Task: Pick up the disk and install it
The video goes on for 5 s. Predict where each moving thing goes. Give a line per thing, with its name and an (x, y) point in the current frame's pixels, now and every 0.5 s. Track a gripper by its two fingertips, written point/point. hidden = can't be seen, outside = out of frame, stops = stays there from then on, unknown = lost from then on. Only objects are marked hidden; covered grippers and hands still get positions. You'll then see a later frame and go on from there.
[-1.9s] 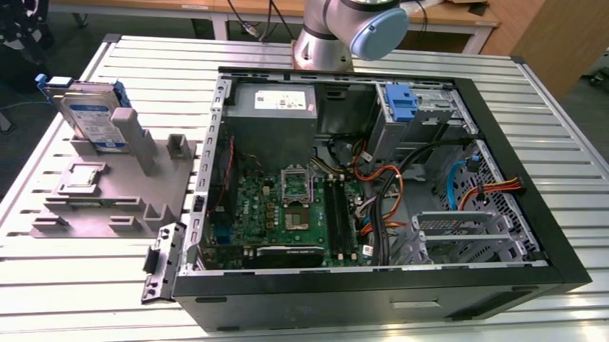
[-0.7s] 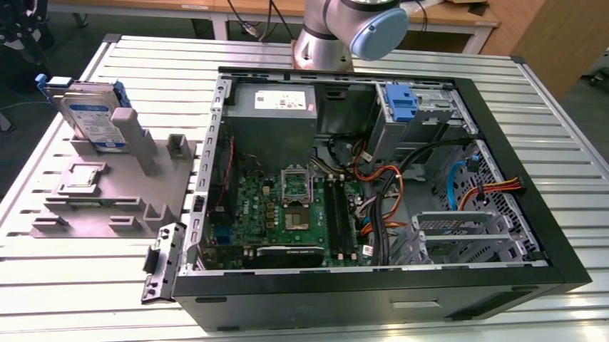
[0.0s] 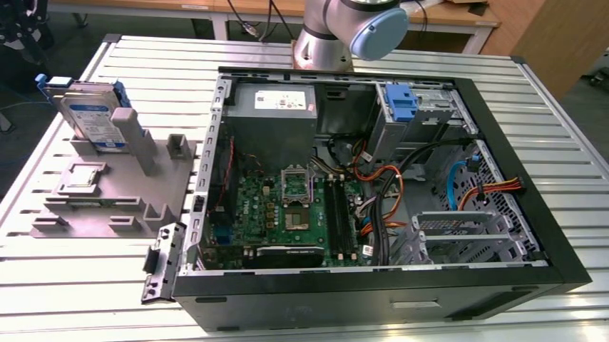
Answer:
gripper: (39, 61)/(39, 61) (39, 61)/(39, 61) (39, 61)/(39, 62) (42, 61)/(42, 61) (50, 59)/(39, 67) (56, 60)/(38, 76) (62, 58)/(38, 81) (63, 59)/(38, 85) (63, 63)/(40, 90) (65, 67)/(43, 94) (68, 71)/(47, 97)

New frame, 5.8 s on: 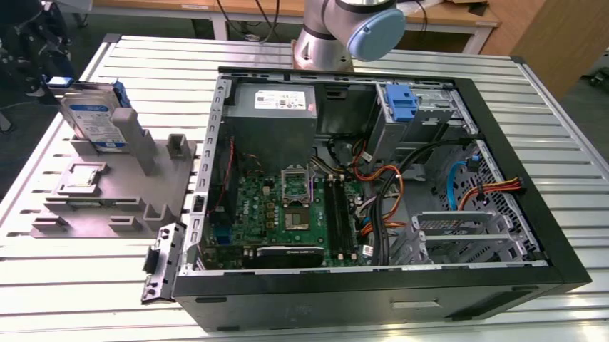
gripper: (71, 78)/(52, 104) (73, 81)/(56, 107) (74, 84)/(58, 110) (74, 90)/(62, 109) stops

